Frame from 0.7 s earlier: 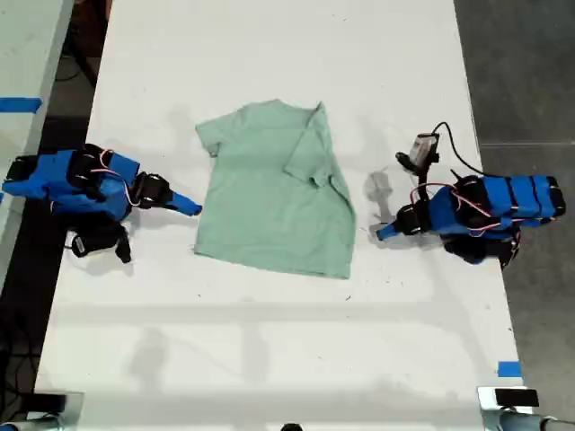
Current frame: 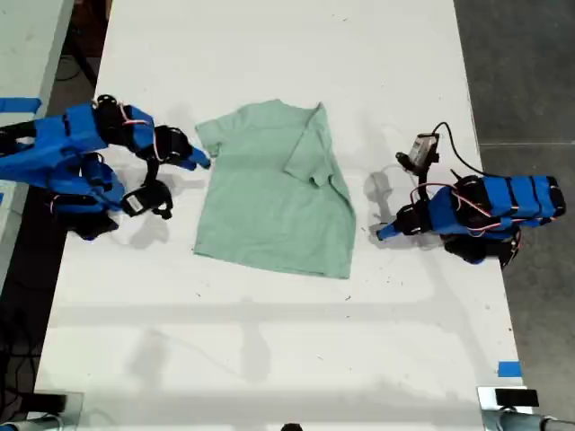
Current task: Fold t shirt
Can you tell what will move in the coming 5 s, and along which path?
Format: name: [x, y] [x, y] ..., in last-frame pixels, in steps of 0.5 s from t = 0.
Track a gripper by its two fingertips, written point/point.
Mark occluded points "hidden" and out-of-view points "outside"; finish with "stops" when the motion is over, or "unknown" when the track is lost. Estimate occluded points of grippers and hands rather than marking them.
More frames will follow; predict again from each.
robot's left gripper: [204, 166]/[210, 165] [207, 126]/[224, 126] [208, 123]/[209, 123] [264, 134]/[265, 134] [242, 102]/[243, 102] [200, 185]/[201, 184] [199, 199]/[200, 198] stops

